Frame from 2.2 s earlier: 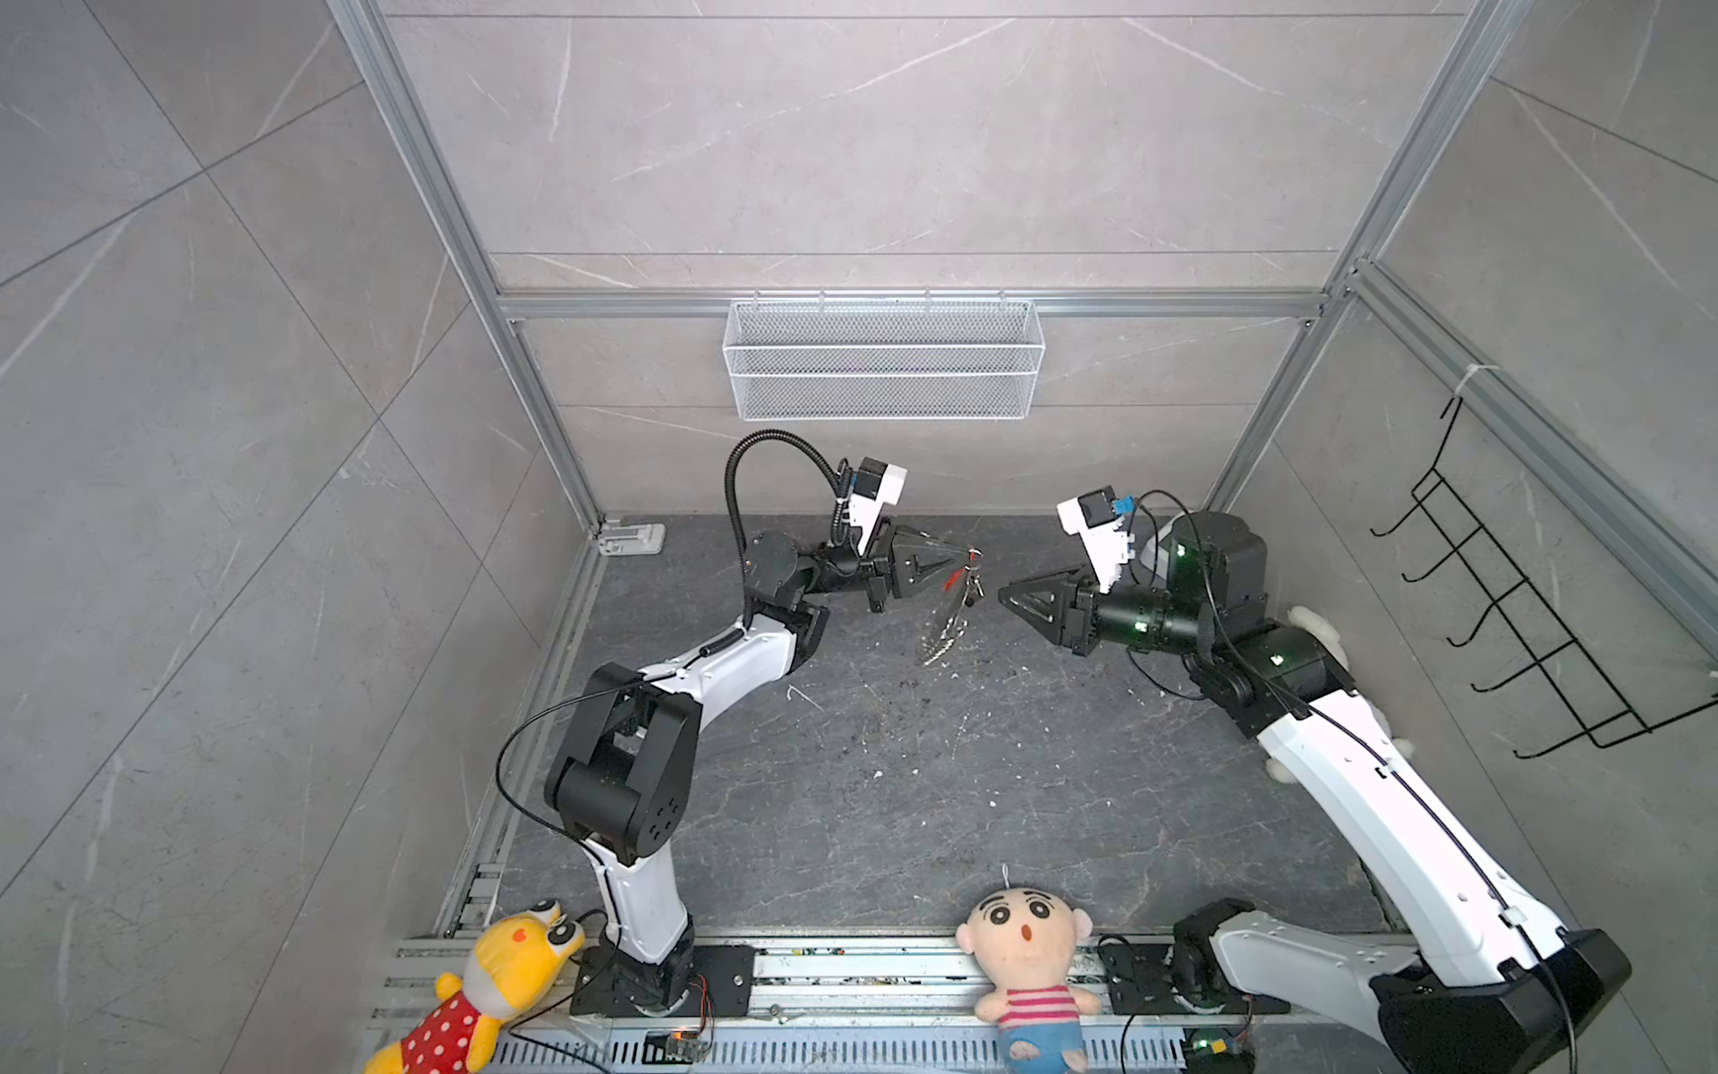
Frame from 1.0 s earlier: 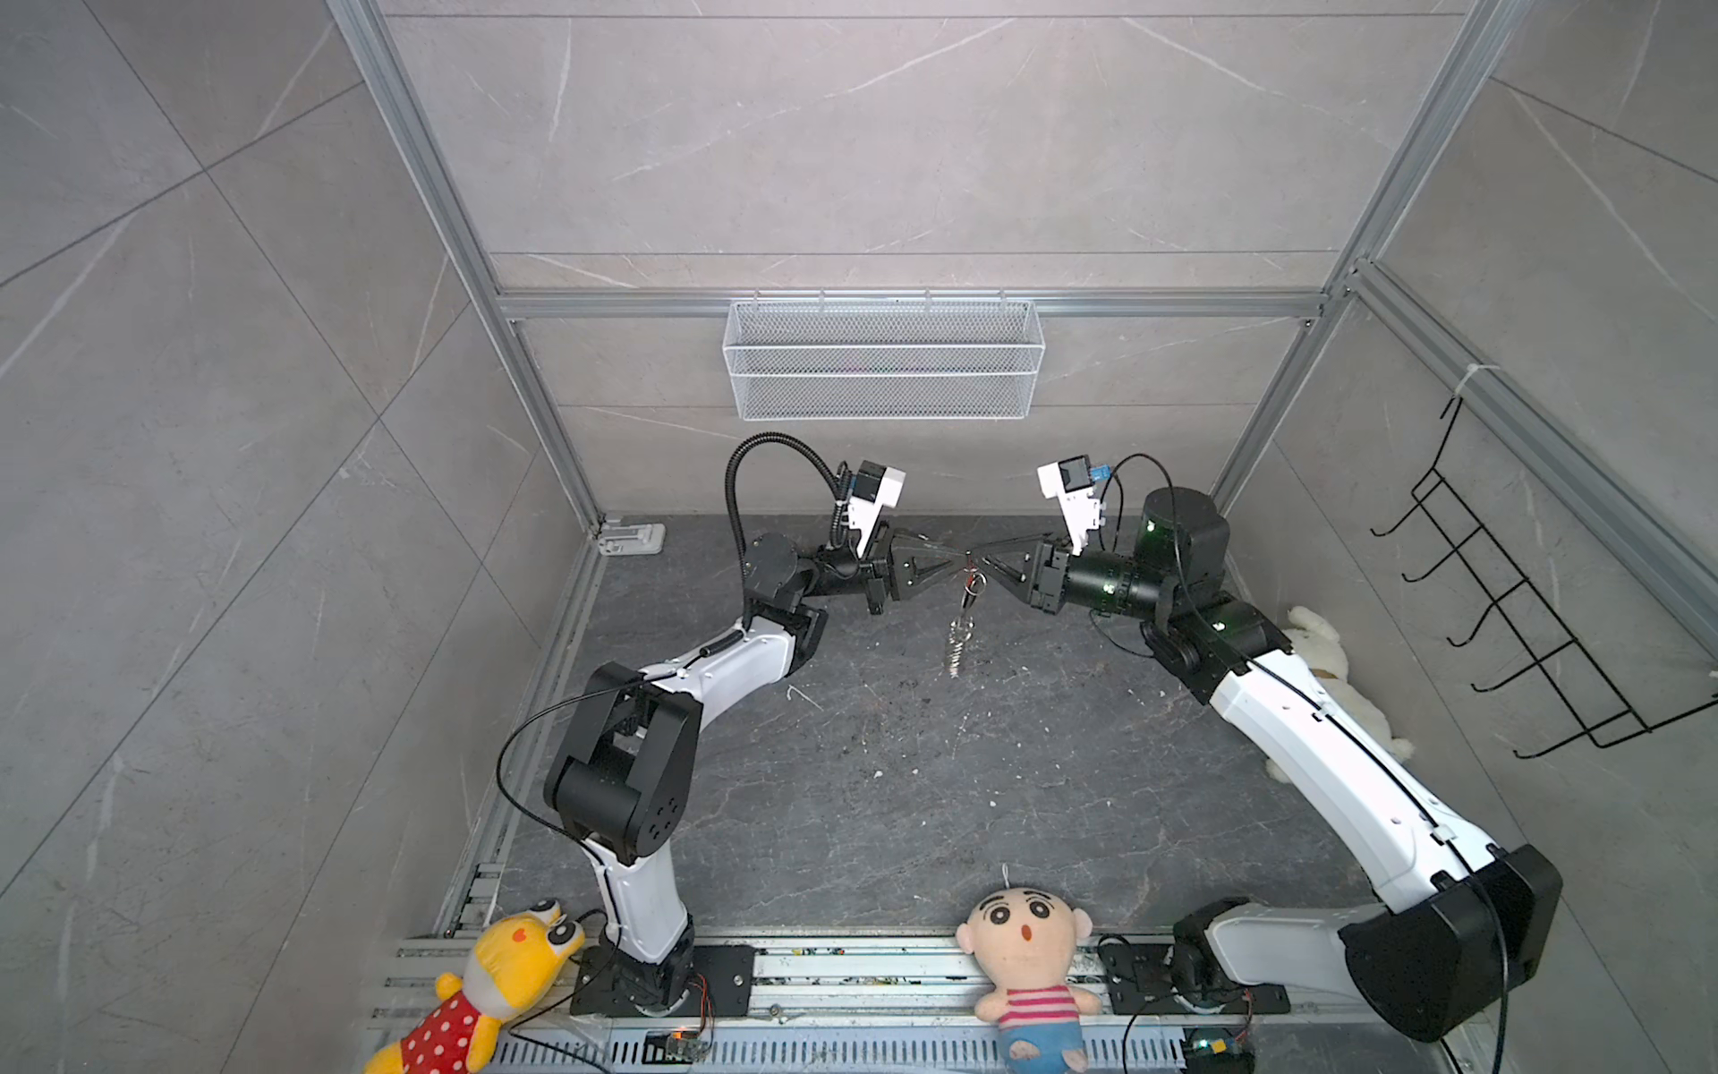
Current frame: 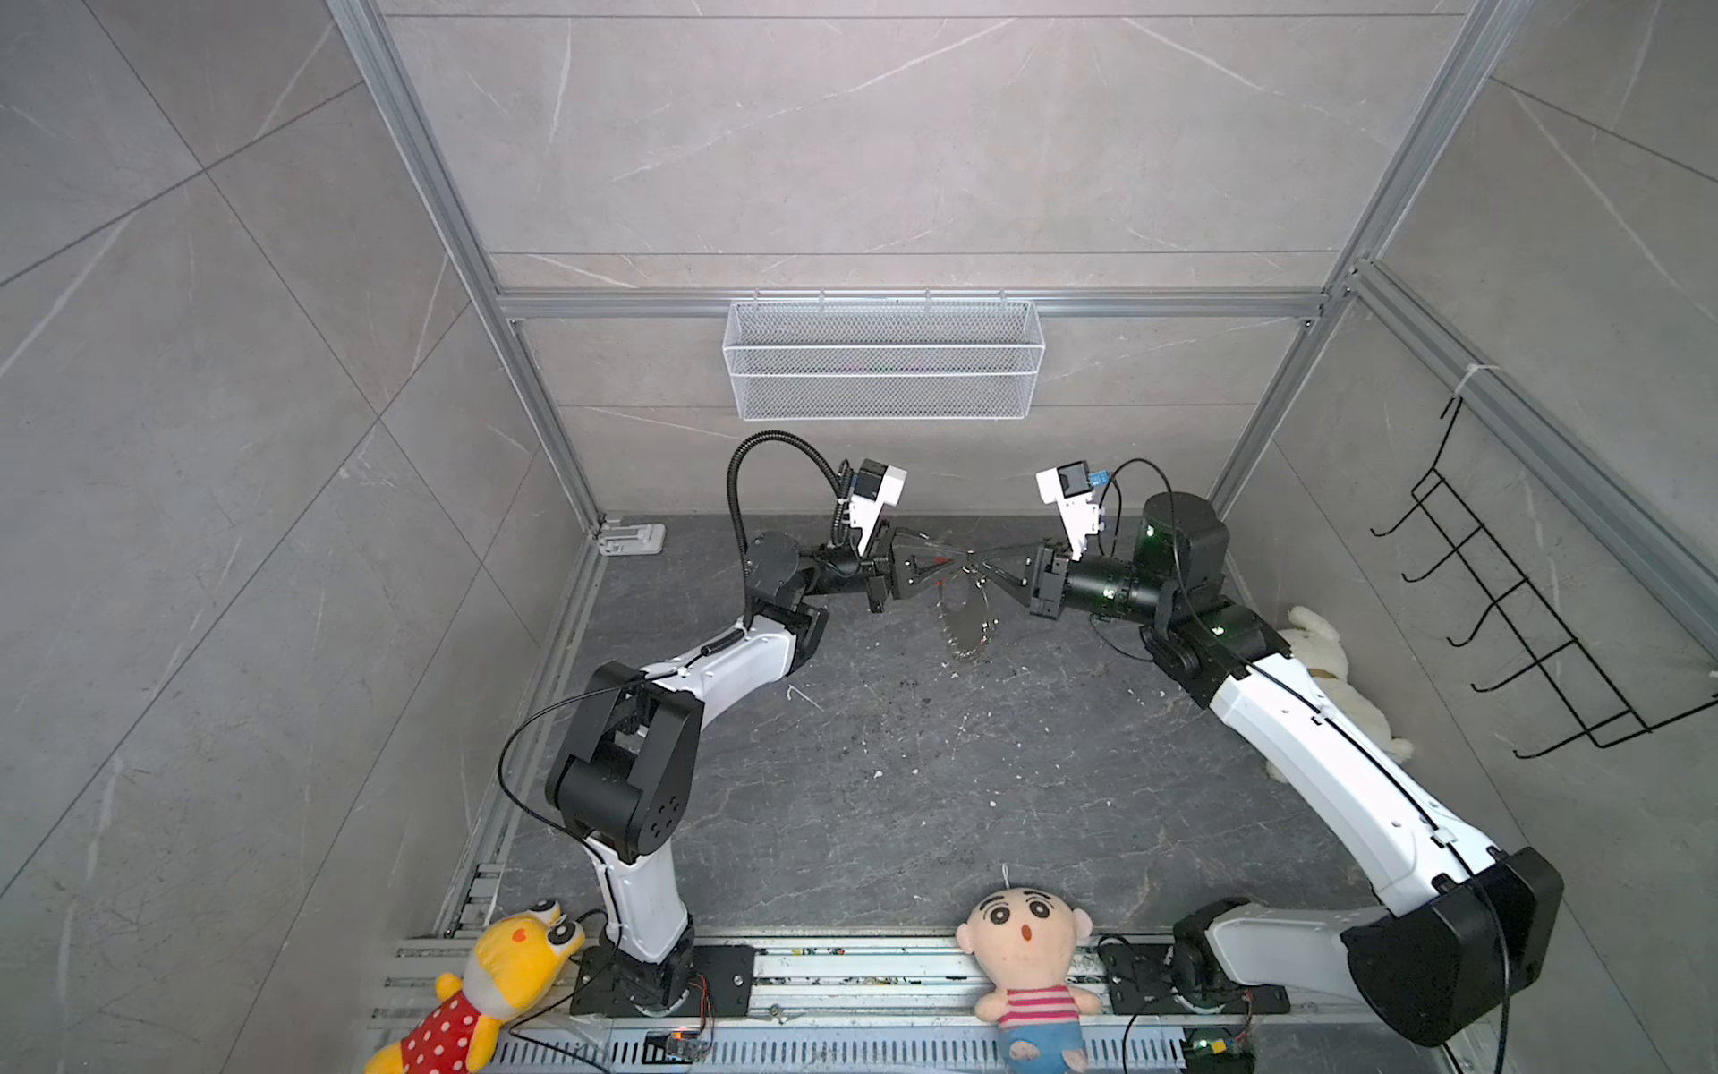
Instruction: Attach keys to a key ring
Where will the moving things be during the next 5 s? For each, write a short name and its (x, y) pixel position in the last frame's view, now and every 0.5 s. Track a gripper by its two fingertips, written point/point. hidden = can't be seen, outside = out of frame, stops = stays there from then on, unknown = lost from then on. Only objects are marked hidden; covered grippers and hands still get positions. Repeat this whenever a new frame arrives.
metal key ring holder with red handle: (961, 604) (954, 616) (964, 628) (964, 639) (944, 651) (940, 639) (942, 636) (945, 636) (943, 625) (951, 614) (953, 598)
key with black tag: hidden hidden hidden (961, 620) (961, 632) (958, 620) (958, 620) (956, 617) (959, 603) (964, 589) (963, 582)
robot's left gripper: (969, 559)/(969, 559) (968, 553)/(965, 568) (935, 567)/(934, 576) (948, 598)/(945, 605) (952, 593)/(950, 597) (953, 593)/(951, 597) (948, 593)/(947, 594) (947, 591)/(947, 591) (951, 581)/(951, 581) (953, 564)/(953, 564) (954, 560)/(954, 560)
robot's right gripper: (973, 558)/(974, 557) (974, 561)/(975, 561) (976, 584)/(976, 584) (967, 598)/(967, 598) (955, 604)/(955, 603) (953, 587)/(953, 587) (951, 585)/(952, 584) (951, 584)/(951, 583) (954, 576)/(962, 571) (993, 573)/(1010, 563) (965, 581)/(983, 570)

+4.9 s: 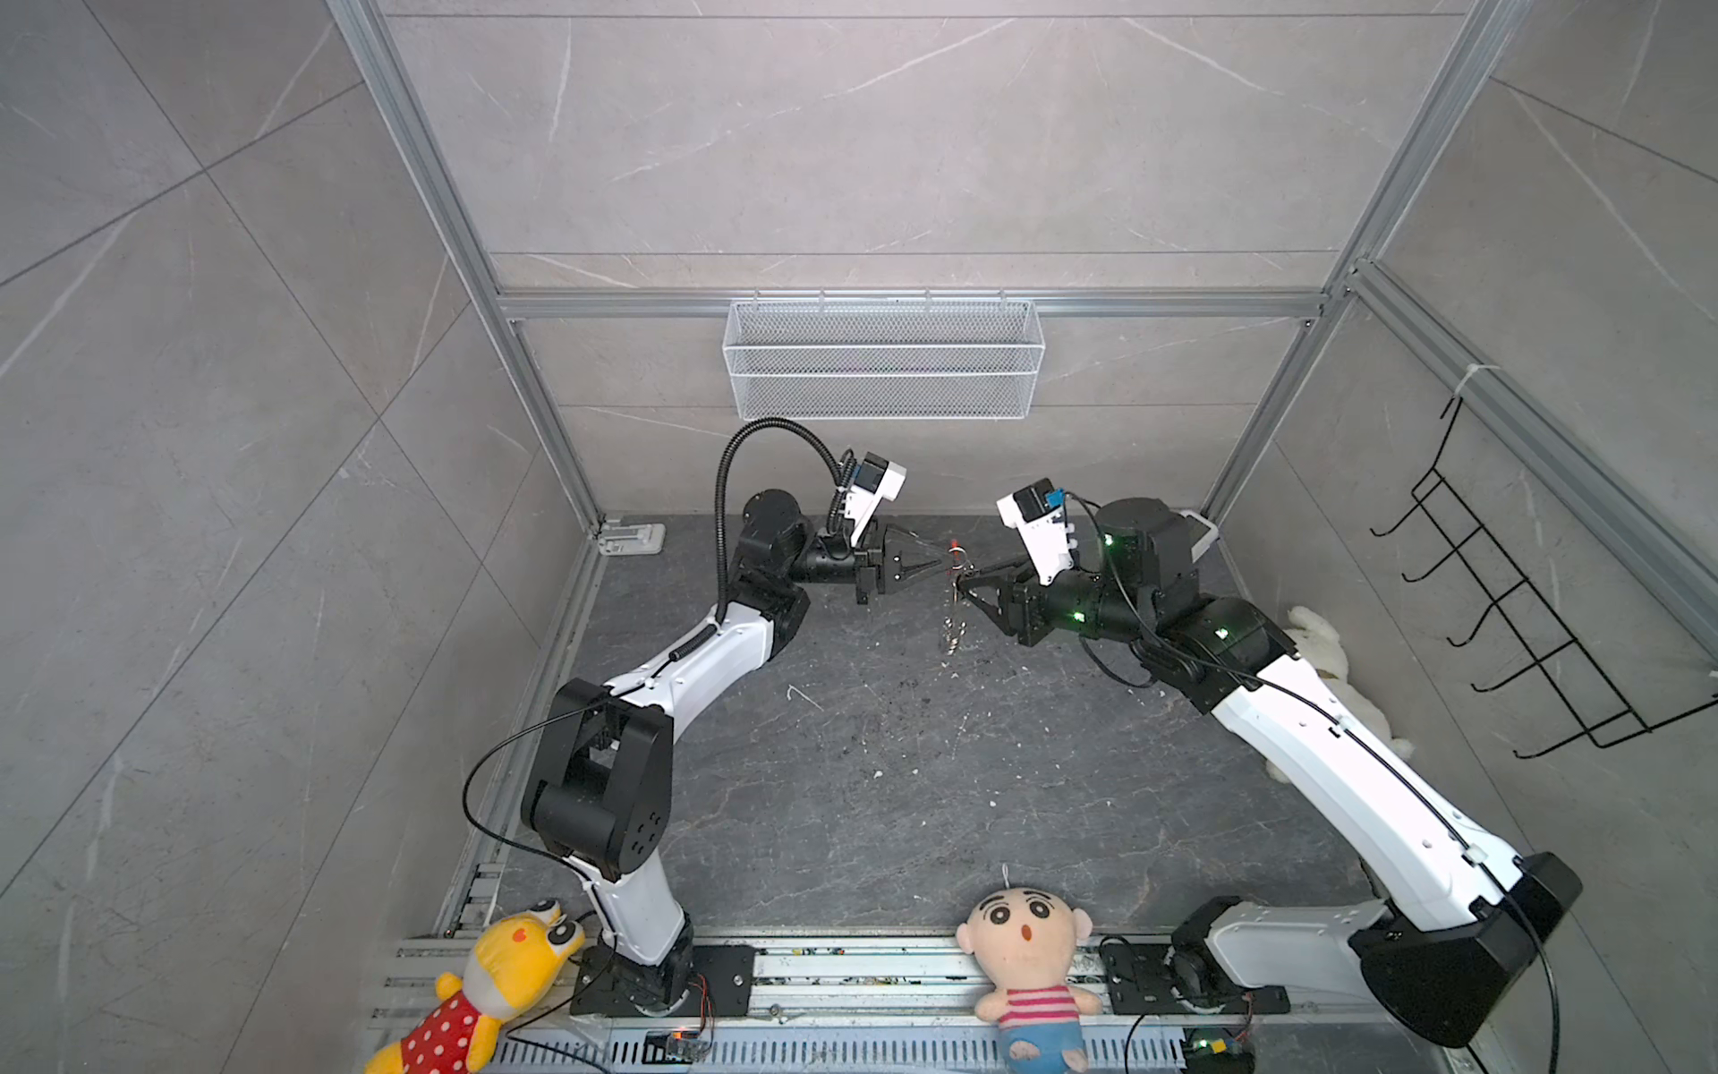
robot's right gripper: (963, 586)/(981, 575) (967, 568)/(985, 558) (967, 562)/(968, 561) (967, 564)/(968, 563) (955, 569)/(955, 569) (954, 575)/(959, 572) (974, 566)/(989, 558) (968, 549)/(977, 545) stops

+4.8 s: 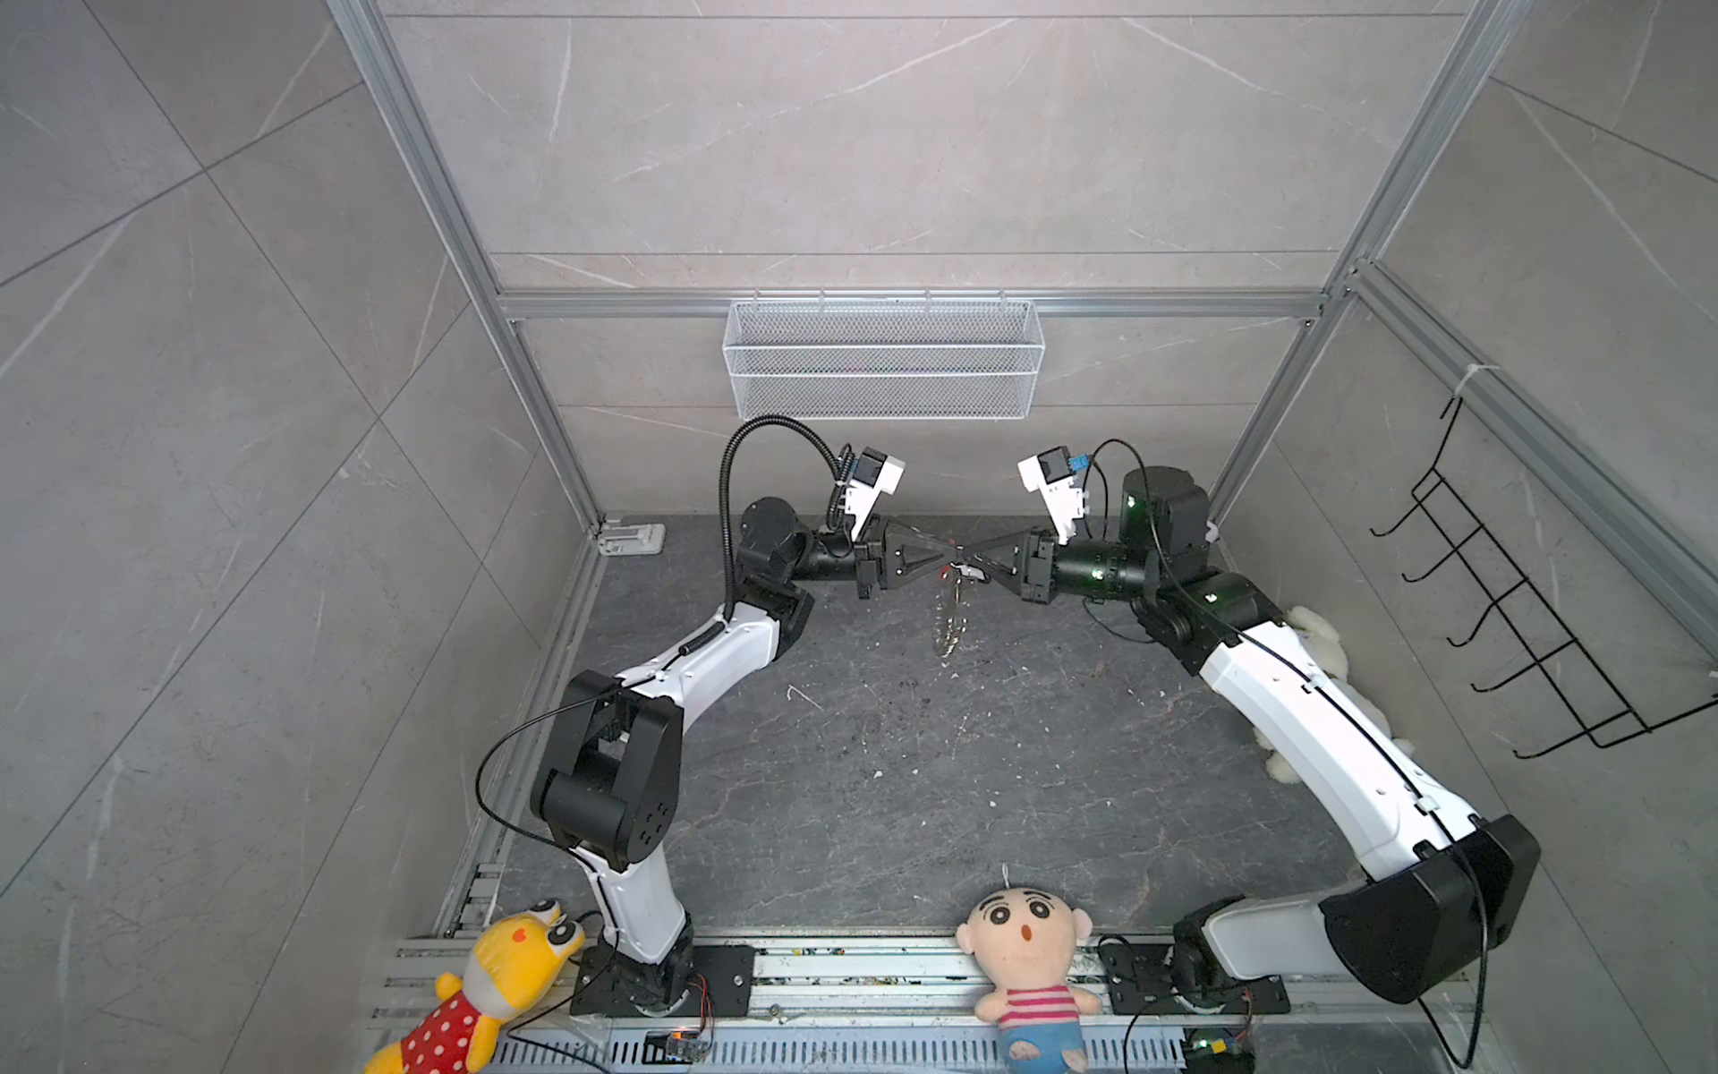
metal key ring holder with red handle: (950, 607) (941, 605) (946, 615) (930, 630) (925, 637) (924, 641) (923, 644) (919, 641) stops
key with black tag: (969, 572) (971, 576) (965, 584) (953, 605) (947, 612) (943, 615) (940, 618) (935, 612) stops
robot's left gripper: (957, 554)/(957, 554) (955, 553)/(955, 553) (930, 555)/(936, 585) (920, 567)/(922, 580) (914, 583)/(914, 587) stops
robot's right gripper: (964, 553)/(967, 552) (961, 553)/(961, 553) (959, 559)/(960, 559) (938, 583)/(938, 583) (938, 589)/(938, 589) (928, 594)/(929, 594) (928, 595)/(928, 594) (926, 587)/(926, 587) stops

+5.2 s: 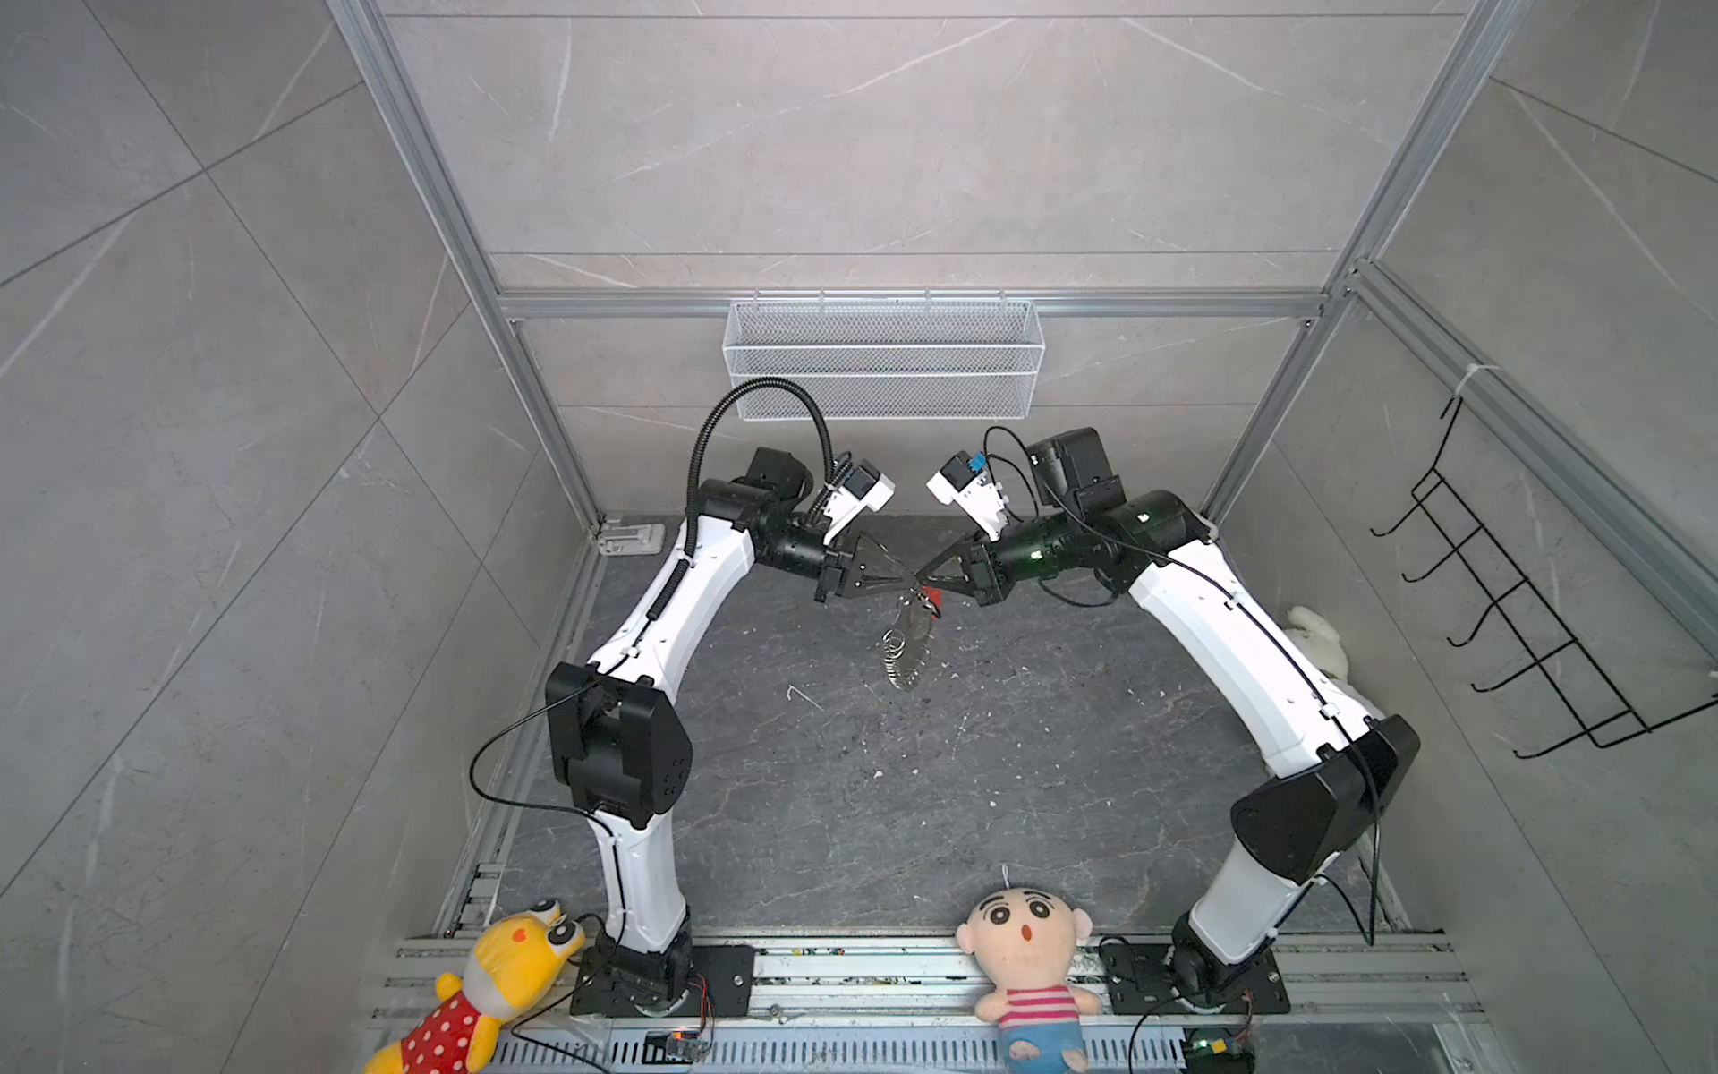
metal key ring holder with red handle: (910, 636) (923, 635) (934, 618) (936, 606) (934, 612) (923, 589) (904, 592) (929, 603) (945, 627) (945, 652) (952, 690)
key with black tag: (929, 601) (933, 625) (940, 609) hidden hidden (938, 584) (926, 589) (941, 589) (950, 609) (953, 636) (951, 672)
robot's left gripper: (915, 582)/(915, 582) (925, 614)/(925, 614) (929, 584)/(929, 584) (934, 565)/(934, 565) (936, 561)/(936, 561) (936, 557)/(936, 557) (944, 545)/(944, 545) (941, 556)/(941, 556) (920, 559)/(924, 566) (902, 566)/(911, 579) (901, 628)/(917, 663)
robot's right gripper: (920, 578)/(920, 578) (926, 573)/(927, 572) (976, 572)/(990, 565) (960, 574)/(976, 564) (945, 577)/(960, 567) (941, 571)/(941, 570) (920, 579)/(922, 578) (940, 582)/(941, 581) (953, 582)/(953, 581) (950, 626)/(951, 626) (952, 670)/(953, 670)

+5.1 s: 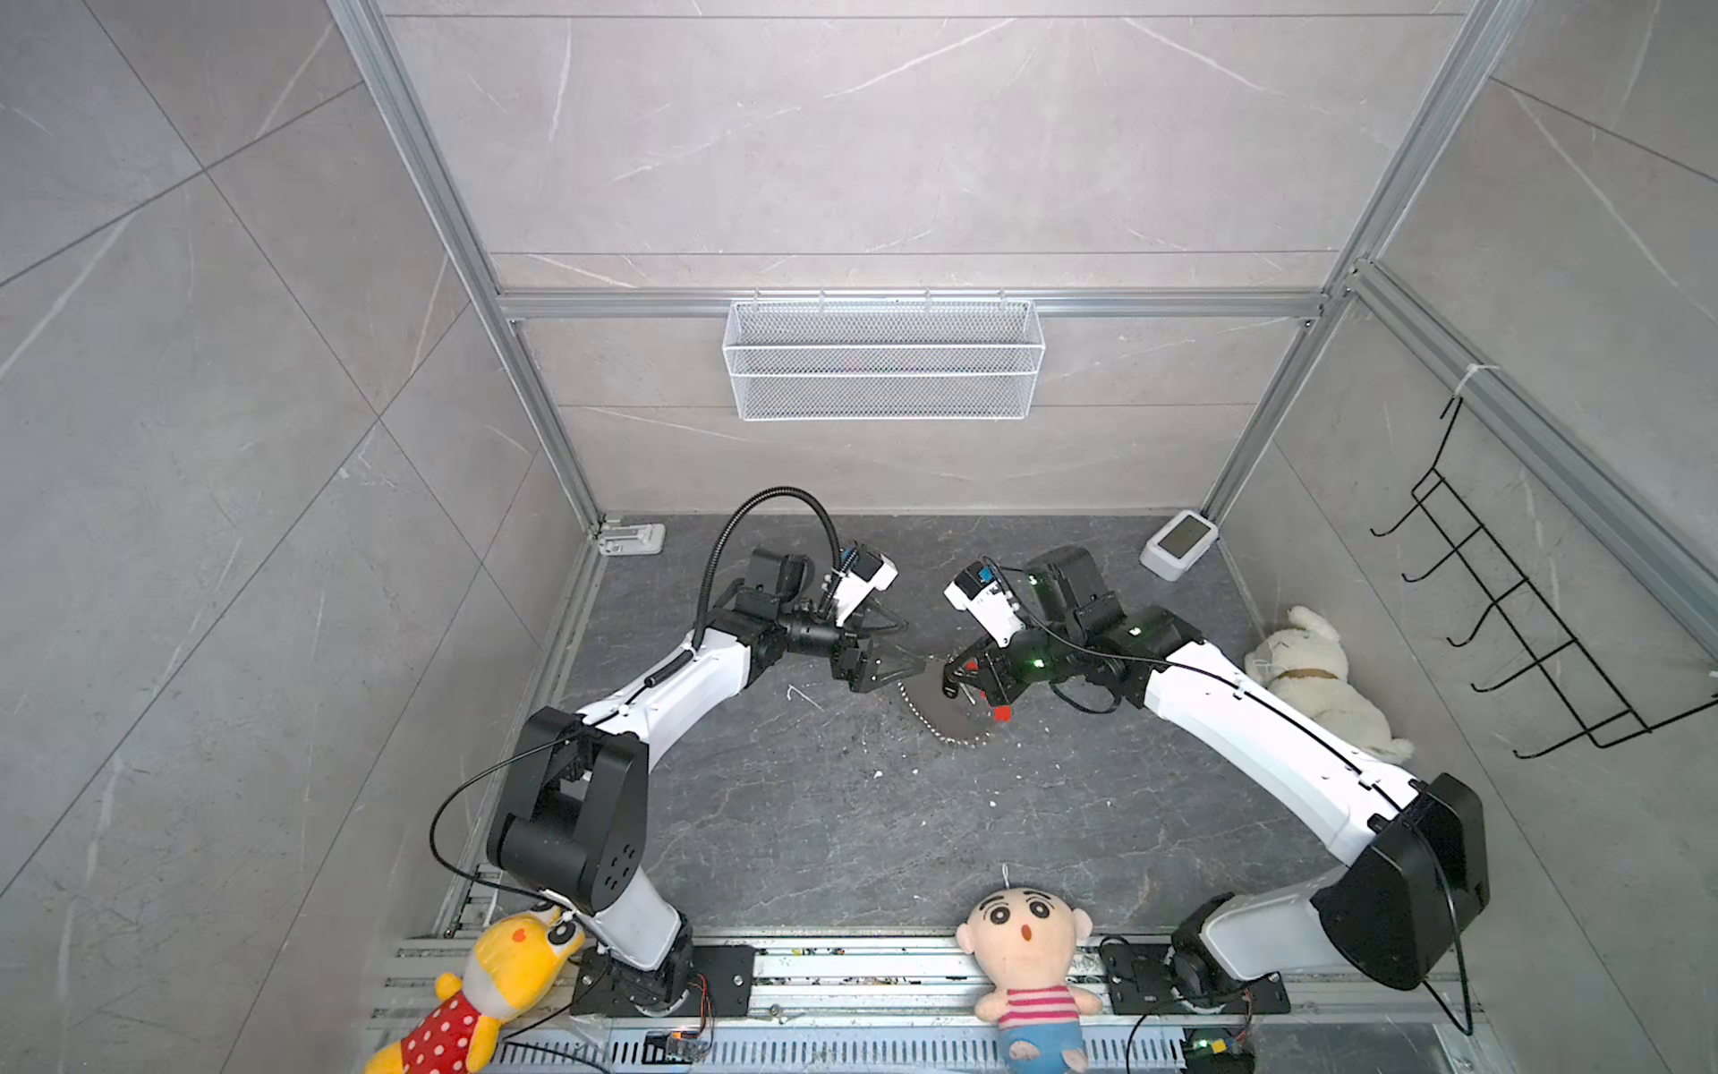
metal key ring holder with red handle: (953, 698) (956, 685) (954, 681) (942, 663) (950, 658) (950, 644) stops
key with black tag: (950, 679) (948, 658) (948, 656) (948, 650) (956, 639) (956, 635) (949, 629) hidden hidden hidden (948, 631)
robot's left gripper: (909, 631)/(923, 667) (942, 669)/(943, 675) (942, 669)/(943, 670) (933, 656)/(933, 657) (936, 647)/(937, 648) (939, 636)/(939, 637) (939, 633)/(940, 634) (937, 628)/(938, 629) (928, 630)/(929, 630) (943, 632)/(944, 632) (945, 632)/(946, 633)
robot's right gripper: (950, 671)/(951, 670) (945, 649)/(946, 648) (952, 650)/(953, 649) (960, 673)/(974, 664) (980, 626)/(990, 621) (955, 615)/(967, 610) (952, 616)/(953, 615) (935, 610)/(936, 610) (920, 603)/(924, 604) (949, 603)/(965, 604) (944, 623)/(959, 617)

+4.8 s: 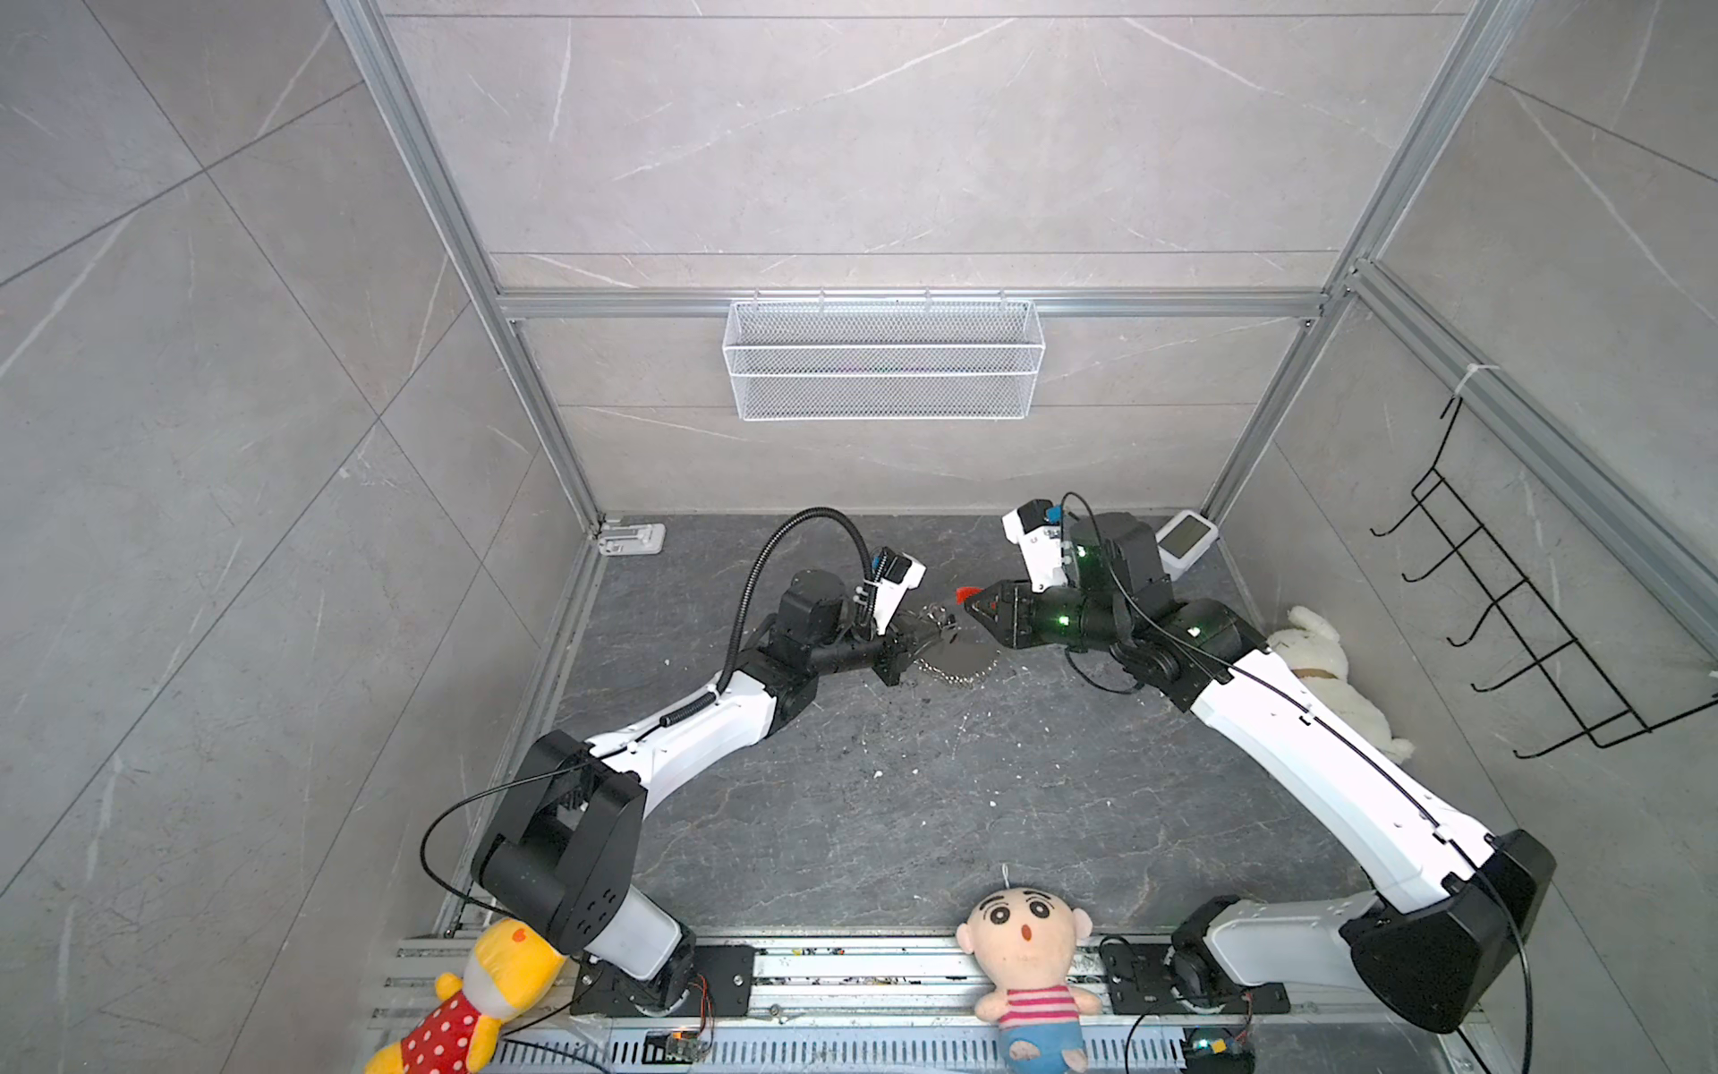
robot's left gripper: (944, 631)/(945, 632) (946, 634)/(947, 635) (945, 637)/(946, 637) (945, 638)/(946, 639) (930, 640)/(931, 640) (930, 635)/(931, 636) (931, 638)/(932, 638) (931, 637)/(932, 638) (928, 638)/(929, 639) (927, 641)/(928, 641) (855, 580)/(901, 615)
robot's right gripper: (966, 604)/(978, 603) (935, 627)/(950, 617) (929, 624)/(940, 615) (940, 612)/(940, 612) (949, 608)/(956, 604) (921, 625)/(937, 612) (915, 618)/(929, 606) (912, 618)/(929, 604) (920, 610)/(922, 609) (923, 608)/(924, 607) (951, 600)/(951, 600)

